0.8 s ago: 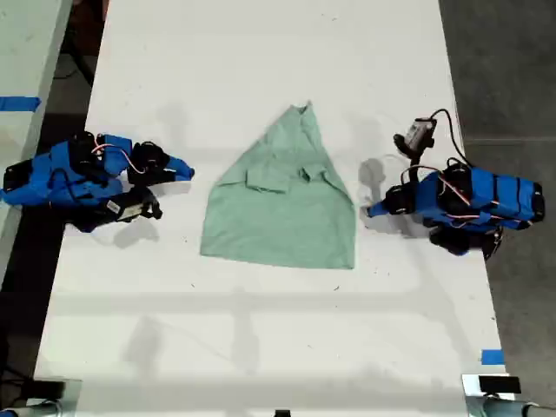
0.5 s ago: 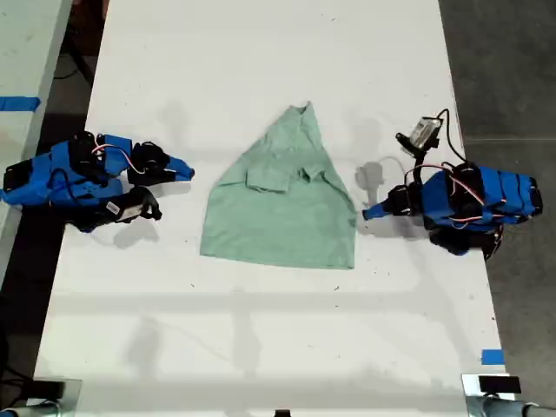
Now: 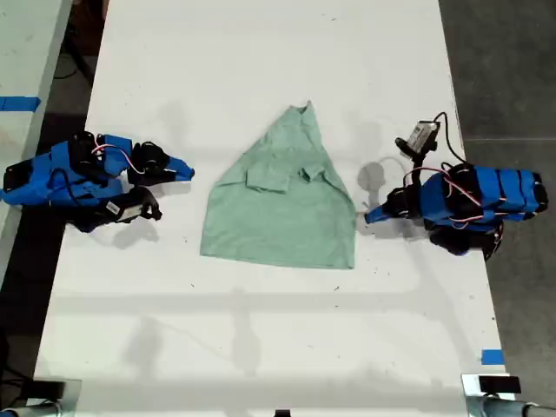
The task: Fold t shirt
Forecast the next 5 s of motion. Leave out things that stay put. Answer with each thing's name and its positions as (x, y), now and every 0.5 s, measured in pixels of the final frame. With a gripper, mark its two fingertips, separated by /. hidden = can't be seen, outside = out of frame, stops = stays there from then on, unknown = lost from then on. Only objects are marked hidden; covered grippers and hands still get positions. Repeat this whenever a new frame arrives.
robot's left gripper: (193, 178)/(193, 178) (193, 178)/(193, 178) (193, 178)/(193, 178) (193, 178)/(193, 178) (193, 178)/(193, 178) (193, 178)/(193, 178) (193, 178)/(193, 178) (193, 178)/(193, 178) (193, 178)/(194, 177) (194, 180)/(196, 177) (194, 191)/(195, 189)
robot's right gripper: (373, 219)/(370, 219) (374, 237)/(354, 233) (356, 242)/(339, 239) (356, 239)/(354, 239) (327, 222)/(326, 222) (284, 229)/(281, 230) (304, 217)/(284, 220) (374, 217)/(365, 216) (375, 217)/(370, 217) stops

